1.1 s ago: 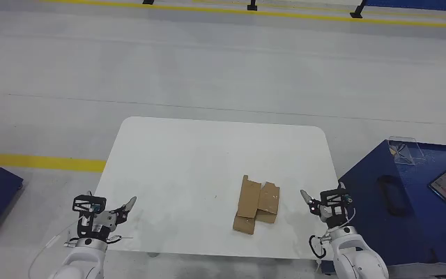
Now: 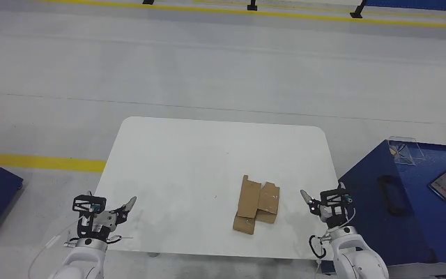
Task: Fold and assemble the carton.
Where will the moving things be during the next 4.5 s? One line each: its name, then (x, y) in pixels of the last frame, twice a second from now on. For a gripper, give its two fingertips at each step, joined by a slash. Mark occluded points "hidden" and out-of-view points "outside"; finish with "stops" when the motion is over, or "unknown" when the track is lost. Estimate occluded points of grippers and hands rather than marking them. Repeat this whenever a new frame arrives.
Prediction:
flattened brown cardboard carton: (256, 204) (256, 204) (256, 204) (256, 203) (254, 184) (243, 156) (229, 158) (271, 167) (273, 161) (248, 180)
robot's right gripper: (299, 192)/(340, 185) (298, 196)/(300, 209) (275, 198)/(279, 211) (264, 197)/(269, 207) (261, 187)/(261, 187) (249, 162)/(249, 162) (238, 163)/(238, 162) (304, 181)/(303, 181) (257, 162)/(257, 163) (263, 171)/(262, 172)

